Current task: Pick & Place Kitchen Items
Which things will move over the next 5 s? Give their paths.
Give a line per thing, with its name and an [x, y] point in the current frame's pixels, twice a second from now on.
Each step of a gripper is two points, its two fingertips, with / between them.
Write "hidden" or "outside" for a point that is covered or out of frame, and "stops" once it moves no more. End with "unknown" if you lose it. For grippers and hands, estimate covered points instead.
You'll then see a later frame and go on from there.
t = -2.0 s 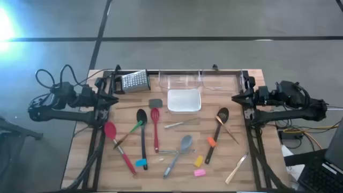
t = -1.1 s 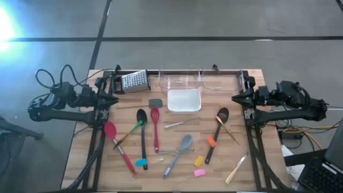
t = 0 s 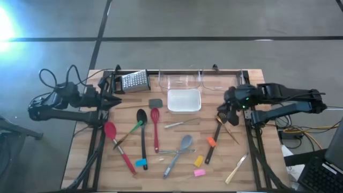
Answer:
gold fork: [226, 128] [226, 128] [226, 128] [226, 128] [225, 128] [224, 126] [214, 115] [201, 101] [195, 100] [189, 102] [186, 102]
robot's left gripper: [130, 102]/[130, 105] [137, 104]/[137, 107] stops
robot's right gripper: [219, 111]/[219, 110] [230, 121]/[230, 120] [229, 129]/[230, 128] [227, 132]/[229, 130] [226, 131]/[228, 129] [225, 128]/[225, 128] [213, 117]/[214, 116] [201, 101]/[201, 101] [197, 103]/[197, 103] [190, 105]/[190, 104] [188, 104]/[188, 104]

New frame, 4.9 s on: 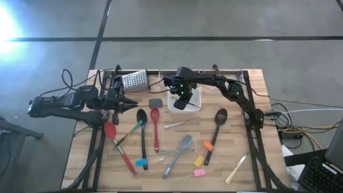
robot's right gripper: [187, 104]/[187, 104] [189, 103]/[189, 103] [188, 104]/[188, 104] [187, 105]/[187, 105] [187, 105]/[189, 103] [188, 96]/[189, 94] [199, 95]/[200, 94] [209, 116]/[210, 114] [201, 125]/[201, 123] [193, 127]/[194, 126] [178, 138]/[178, 136]

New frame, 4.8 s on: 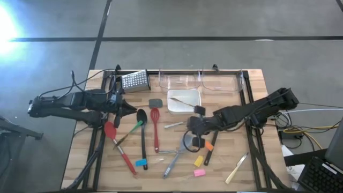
orange brush with clear handle: [214, 150] [214, 150] [214, 150] [214, 150] [214, 150] [214, 150] [213, 149] [207, 133] [198, 101] [192, 89] [186, 84]
robot's right gripper: [186, 130]/[186, 128] [175, 141]/[174, 138] [179, 145]/[178, 141] [209, 152]/[210, 148] [215, 156]/[218, 151] [215, 155]/[218, 151] [216, 154]/[216, 153] [208, 137]/[208, 137] [199, 103]/[199, 102] [182, 76]/[182, 75] [180, 74]/[180, 74]

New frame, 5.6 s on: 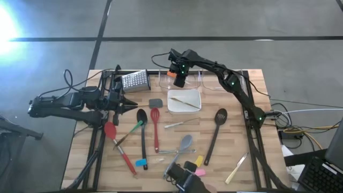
robot's right gripper: [180, 80]/[180, 80] [180, 81]/[180, 81] [179, 82]/[180, 81] [180, 78]/[181, 75] [187, 86]/[187, 83] [202, 113]/[202, 110] [222, 124]/[223, 122] [216, 134]/[220, 131] [211, 136]/[217, 135] [214, 135]/[220, 134] [215, 133]/[220, 132]

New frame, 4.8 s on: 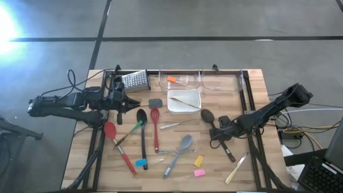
black slotted spoon: [217, 132] [217, 131] [218, 130] [219, 127] [218, 115] [229, 80] [239, 72] [235, 75] [232, 78] [226, 80] [223, 83]
robot's right gripper: [215, 134]/[220, 133] [214, 128]/[217, 127] [213, 123]/[216, 122] [214, 120]/[215, 119] [213, 107]/[214, 107] [223, 70]/[225, 69] [234, 64]/[235, 62] [230, 73]/[231, 71] [225, 77]/[226, 76] [218, 81]/[219, 80] [216, 83]/[217, 82]

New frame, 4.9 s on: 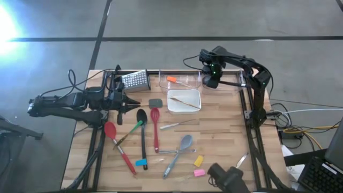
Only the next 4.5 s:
robot's right gripper: [216, 83]/[217, 82] [218, 86]/[218, 85] [217, 85]/[219, 82] [219, 77]/[222, 72] [219, 82]/[222, 77] [214, 112]/[214, 106] [210, 137]/[210, 130] [197, 149]/[196, 143] [176, 152]/[175, 146] [174, 154]/[173, 149]

